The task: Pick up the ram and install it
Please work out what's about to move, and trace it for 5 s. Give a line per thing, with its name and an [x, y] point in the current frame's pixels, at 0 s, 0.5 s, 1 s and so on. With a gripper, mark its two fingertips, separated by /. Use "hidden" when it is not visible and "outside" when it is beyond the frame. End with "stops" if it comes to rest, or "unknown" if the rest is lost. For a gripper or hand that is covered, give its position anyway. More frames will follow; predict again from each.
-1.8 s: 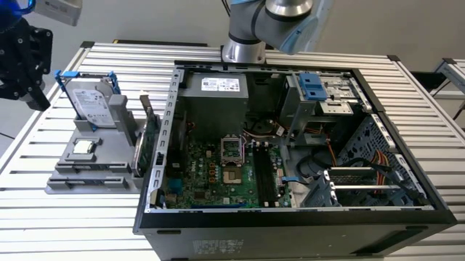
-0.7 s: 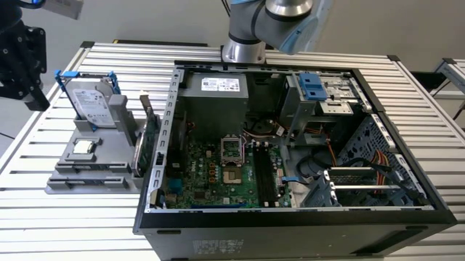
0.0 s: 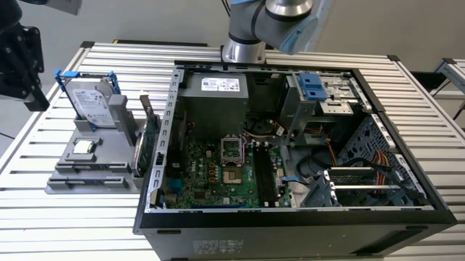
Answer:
gripper: [40, 108]/[40, 108] [40, 108]/[40, 108] [40, 108]/[40, 108] [44, 81]/[24, 124] [44, 81]/[24, 124] [44, 81]/[24, 124] [46, 82]/[24, 125] [50, 85]/[24, 127] [53, 87]/[27, 129] [57, 89]/[31, 131] [59, 90]/[33, 132]

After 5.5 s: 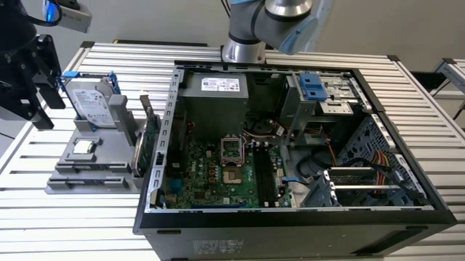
gripper: [60, 92]/[35, 133] [60, 93]/[35, 134] [61, 94]/[36, 135] [61, 94]/[36, 135] [61, 95]/[36, 136] [63, 96]/[37, 137] [64, 99]/[39, 140] [65, 101]/[40, 142] [67, 103]/[42, 144] [67, 106]/[43, 147] [69, 109]/[45, 150]

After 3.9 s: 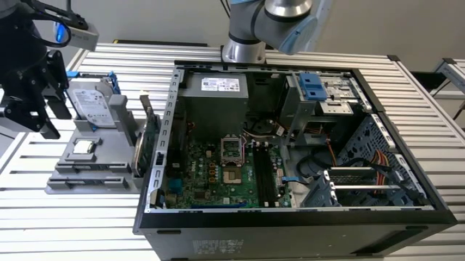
gripper: [66, 103]/[42, 143] [67, 105]/[43, 146] [69, 108]/[45, 149] [70, 111]/[47, 152] [71, 112]/[48, 152] [71, 112]/[48, 153] [72, 114]/[49, 155] [73, 116]/[51, 157] [74, 118]/[52, 159] [75, 120]/[54, 160] [76, 122]/[55, 162]

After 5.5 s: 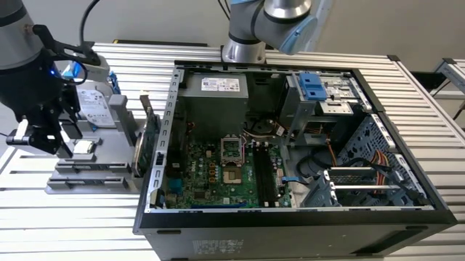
gripper: [77, 124]/[57, 164] [79, 125]/[58, 165] [80, 127]/[60, 167] [81, 129]/[61, 168] [82, 131]/[63, 170] [83, 132]/[64, 171] [84, 134]/[65, 173] [85, 135]/[66, 174] [85, 137]/[67, 176] [86, 139]/[69, 177] [87, 141]/[70, 180]

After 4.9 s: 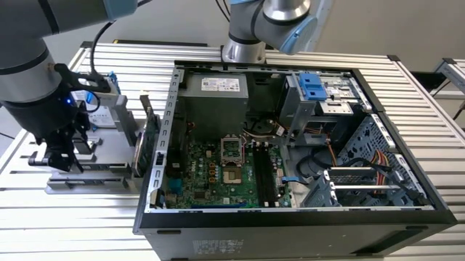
gripper: [87, 140]/[70, 179] [88, 142]/[71, 181] [90, 144]/[73, 183] [91, 146]/[74, 185] [92, 149]/[76, 187] [93, 150]/[77, 188] [94, 152]/[78, 190] [95, 155]/[79, 193] [95, 157]/[79, 195] stops

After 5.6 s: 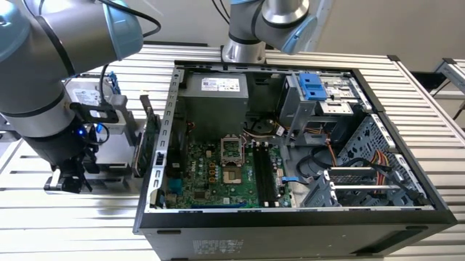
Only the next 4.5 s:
gripper: [95, 160]/[79, 199] [96, 160]/[80, 199] [96, 160]/[80, 199] [96, 160]/[81, 199] [96, 160]/[81, 199] [96, 160]/[81, 199] [96, 160]/[81, 199] [96, 160]/[81, 199] [91, 182]/[91, 182] [91, 182]/[91, 182]

